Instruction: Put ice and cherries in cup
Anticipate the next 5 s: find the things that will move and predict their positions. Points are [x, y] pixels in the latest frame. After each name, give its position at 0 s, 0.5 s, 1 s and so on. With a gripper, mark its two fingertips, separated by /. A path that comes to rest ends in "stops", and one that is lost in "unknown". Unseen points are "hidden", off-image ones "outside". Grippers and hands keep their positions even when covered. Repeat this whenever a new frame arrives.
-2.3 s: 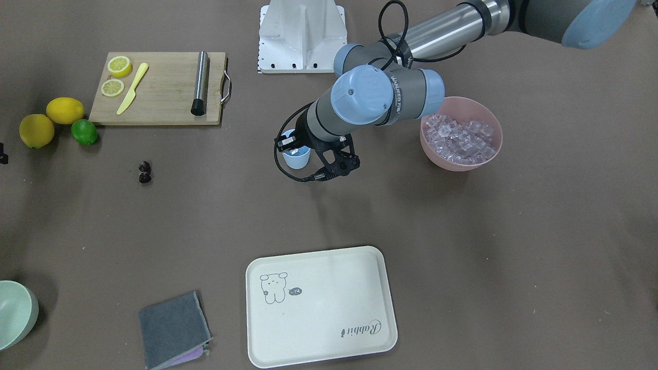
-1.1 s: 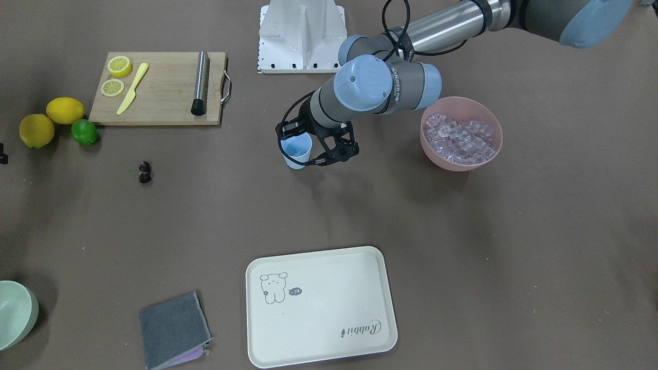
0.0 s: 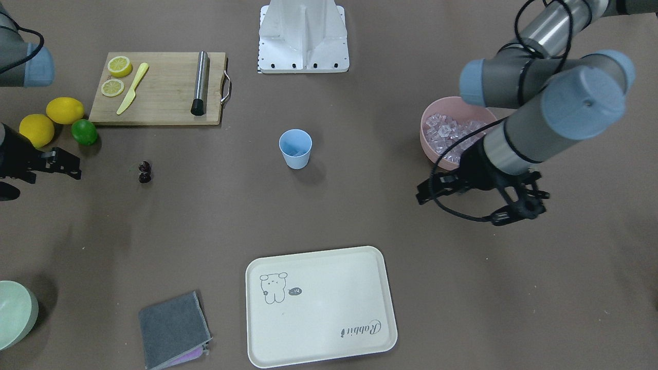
pair of dark cherries: [145, 172] [145, 172] [145, 172] [145, 172] [145, 172] [145, 172] [149, 170] [154, 168] [183, 160] [231, 147] [279, 134]
robot's left gripper: [455, 191]/[420, 199] [623, 204]/[576, 199] outside outside stops
robot's right gripper: [77, 171]/[35, 175] [124, 176]/[82, 179] [134, 177]/[94, 178] [153, 173]/[115, 174] [155, 170]/[118, 172] [156, 168]/[124, 169] [158, 166]/[132, 167] [156, 161]/[149, 162] [179, 156]/[172, 156] [242, 141]/[236, 141] [284, 126]/[278, 126]

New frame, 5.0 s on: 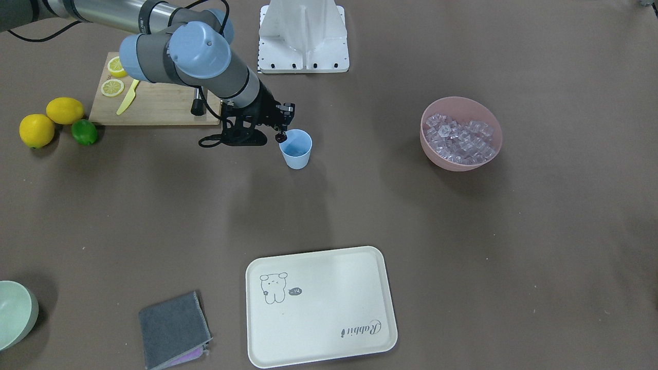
pair of dark cherries: [281, 134] [288, 139] [295, 145] [299, 148] stops
robot's right gripper: [285, 125]/[279, 126] [300, 124]/[294, 124] [307, 125]/[287, 125] [299, 137]/[265, 137] [214, 180]/[177, 182] [70, 201]/[27, 207] outside outside outside outside outside

